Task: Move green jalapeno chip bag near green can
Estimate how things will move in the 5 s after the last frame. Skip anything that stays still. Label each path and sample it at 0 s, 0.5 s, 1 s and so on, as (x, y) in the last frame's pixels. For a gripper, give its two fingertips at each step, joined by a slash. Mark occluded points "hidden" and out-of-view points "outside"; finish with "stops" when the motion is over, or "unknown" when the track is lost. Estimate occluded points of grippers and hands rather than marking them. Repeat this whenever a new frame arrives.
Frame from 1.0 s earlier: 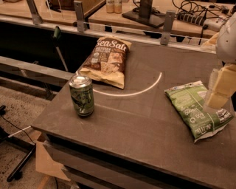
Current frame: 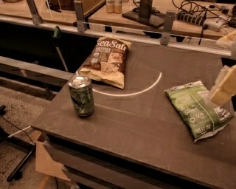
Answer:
green jalapeno chip bag: (198, 109) (198, 109) (198, 109) (198, 109) (198, 109) (198, 109) (198, 109) (191, 109) (178, 110) (151, 103) (125, 97)
robot gripper: (208, 104)/(217, 43) (227, 108)/(235, 56) (231, 110)/(235, 65) (230, 114)/(235, 73) (226, 119)/(235, 80) (212, 128)/(231, 90) (199, 137)/(226, 100) (186, 128)/(205, 101) (176, 119)/(186, 102) (155, 109)/(161, 96) (135, 100)/(139, 87)

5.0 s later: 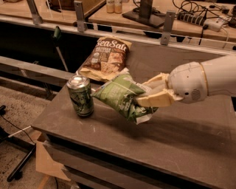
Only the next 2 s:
green jalapeno chip bag: (125, 97) (115, 104) (110, 113) (112, 116) (113, 118)
robot gripper: (135, 100)/(139, 87) (124, 106)/(128, 93) (121, 116)/(124, 101) (128, 128)/(132, 92) (152, 119)/(161, 68)

